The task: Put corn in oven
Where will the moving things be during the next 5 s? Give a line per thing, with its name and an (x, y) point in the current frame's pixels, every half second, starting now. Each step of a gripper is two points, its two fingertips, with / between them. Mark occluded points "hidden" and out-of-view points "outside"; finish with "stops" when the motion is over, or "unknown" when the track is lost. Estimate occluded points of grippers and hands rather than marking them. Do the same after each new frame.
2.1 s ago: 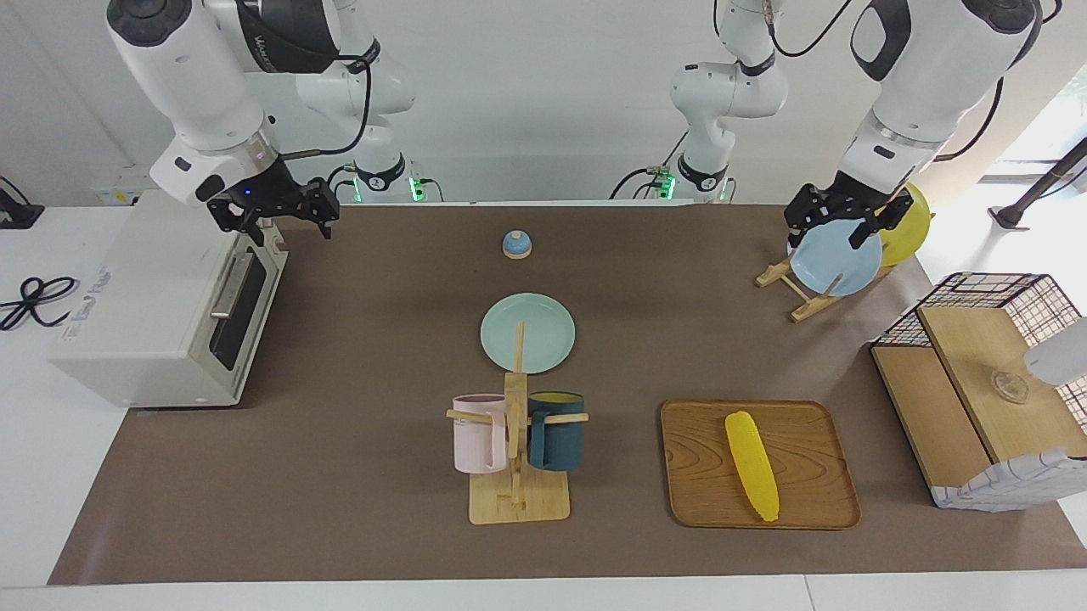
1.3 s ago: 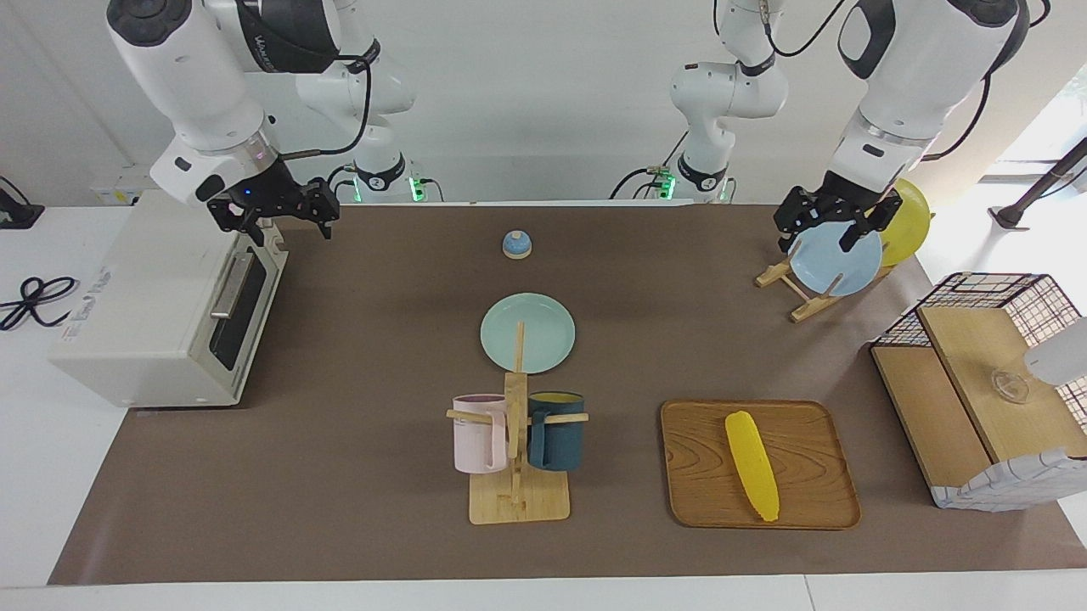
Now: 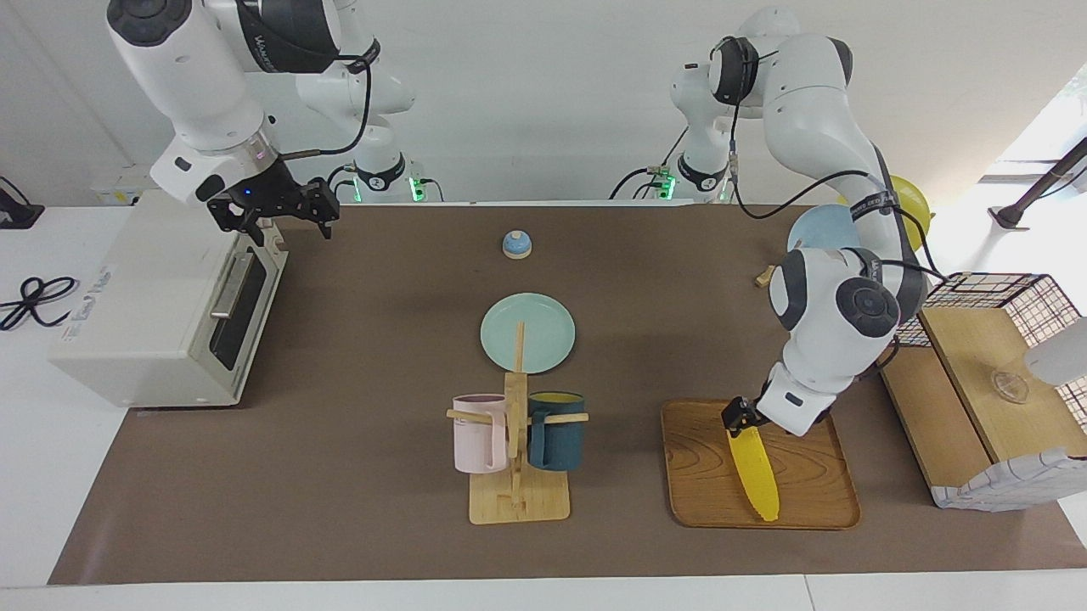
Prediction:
yellow corn cob: (752, 463) (752, 463) (752, 463) (752, 463) (728, 438) (644, 362) (551, 319) (536, 327) stops
robot's left gripper: (738, 436)/(789, 431) (742, 457)/(792, 452) (732, 456)/(780, 454) (736, 459)/(766, 457) (718, 446)/(744, 444) (612, 340)/(638, 339) (531, 307)/(555, 307) (517, 327)/(541, 327) (515, 329)/(547, 329) (546, 311)/(592, 311) (655, 298)/(705, 299)
robot's right gripper: (263, 241)/(325, 234) (263, 241)/(325, 234) (263, 241)/(325, 234) (263, 241)/(325, 234) (263, 241)/(325, 234) (263, 241)/(325, 234) (263, 241)/(326, 234) (264, 241)/(326, 234) (267, 241)/(329, 234) (293, 256)/(353, 248) (425, 299)/(480, 296)

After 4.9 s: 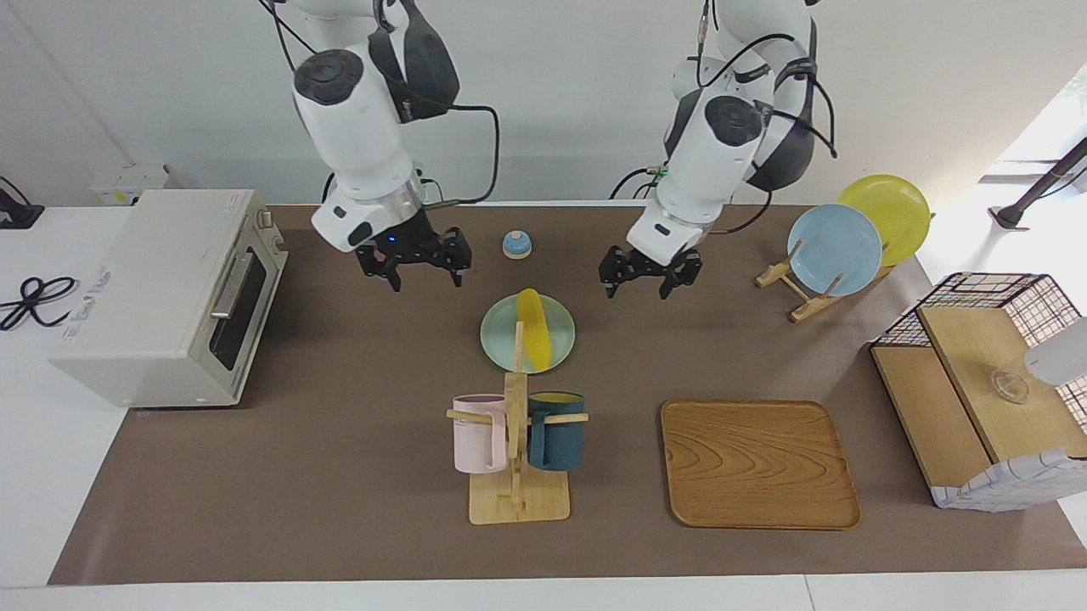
oven door with glass window: (245, 305) (245, 305) (245, 305) (245, 305) (248, 307) (259, 312) (284, 324) (297, 334) stops
robot's left gripper: (612, 298)/(661, 298) (739, 292)/(791, 293) (776, 252)/(830, 252) (789, 232)/(845, 231) (790, 232)/(847, 231) (792, 255)/(847, 253) stops
robot's right gripper: (398, 287)/(454, 283) (393, 312)/(449, 310) (275, 273)/(310, 278) (249, 278)/(249, 278) (229, 281)/(229, 281) (280, 292)/(280, 292) (332, 321)/(333, 321) (348, 335)/(348, 335) (380, 333)/(391, 333) (442, 349)/(459, 348) (470, 360)/(495, 356)

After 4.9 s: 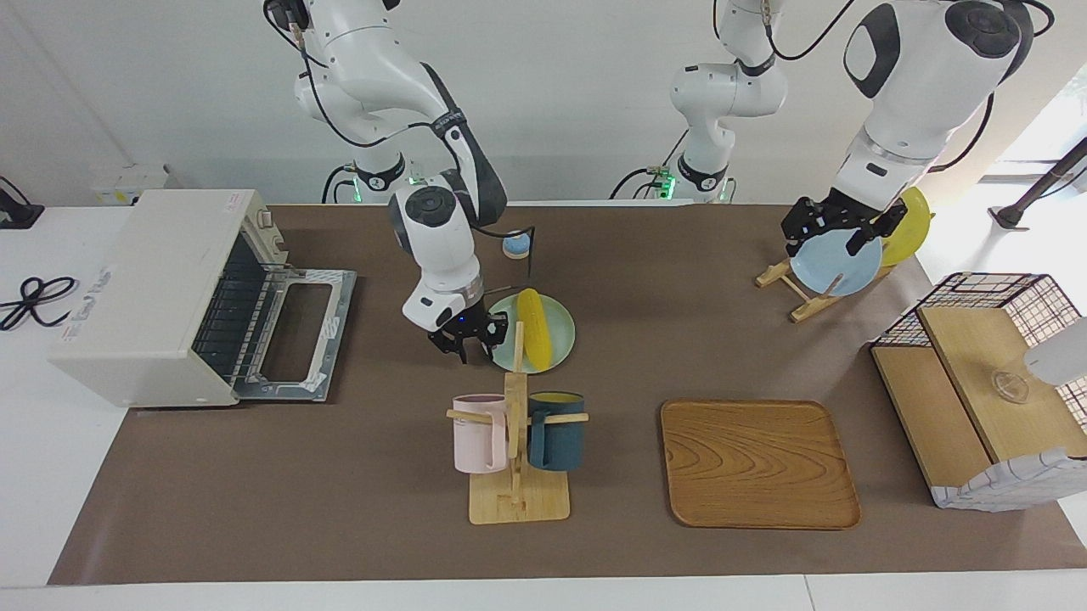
yellow corn cob: (533, 329) (533, 329) (533, 329) (533, 329) (416, 332) (297, 317) (244, 317) (220, 314) (237, 307) (248, 304) (250, 304)
pale green plate: (527, 333) (527, 333) (527, 333) (527, 333) (428, 331) (316, 315) (262, 314) (233, 313) (235, 312) stops
robot's right gripper: (465, 361)/(490, 357) (540, 333)/(563, 330) (568, 331)/(589, 329) (570, 333)/(573, 333) (488, 327)/(489, 327) (350, 310)/(352, 310) (282, 309)/(283, 310) (275, 312)/(277, 312) (270, 307)/(298, 310) (345, 324)/(345, 324) (364, 341)/(365, 341)

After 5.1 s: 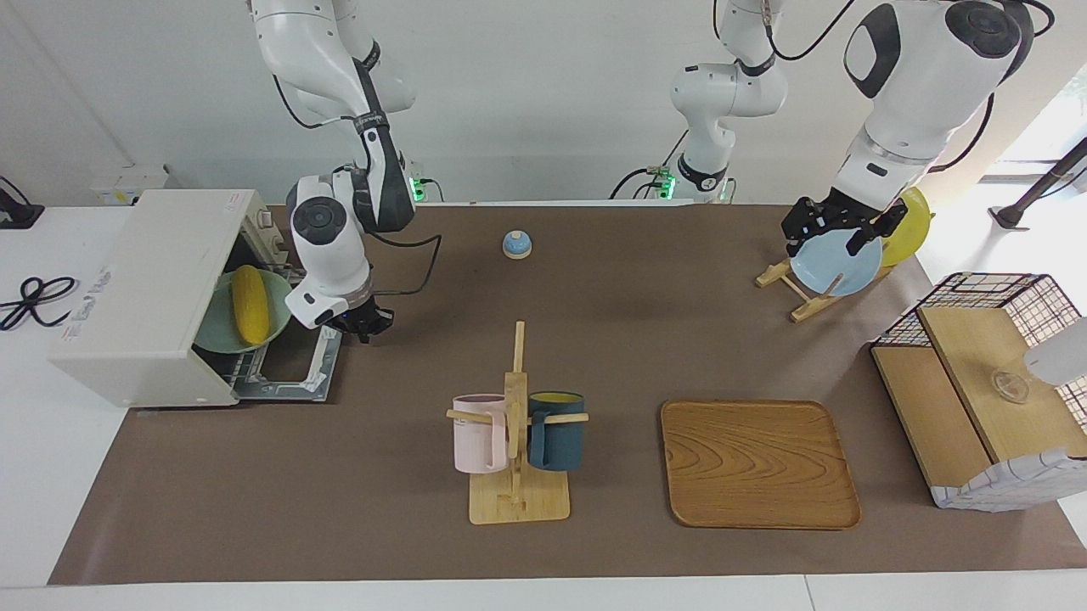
yellow corn cob: (250, 304) (250, 304) (242, 302) (222, 304) hidden hidden hidden hidden hidden hidden hidden
pale green plate: (241, 311) (241, 311) (235, 310) (217, 309) hidden hidden hidden hidden hidden hidden hidden
oven door with glass window: (297, 334) (297, 334) (290, 328) (264, 313) (245, 305) stops
robot's right gripper: (362, 342)/(362, 342) (345, 343)/(345, 343) (331, 328)/(332, 328) (260, 294)/(261, 294) (234, 289)/(235, 289) (221, 292)/(251, 288) (192, 271)/(255, 264) (198, 237)/(264, 228) (214, 226)/(277, 216) (214, 218)/(277, 210) (220, 216)/(284, 210)

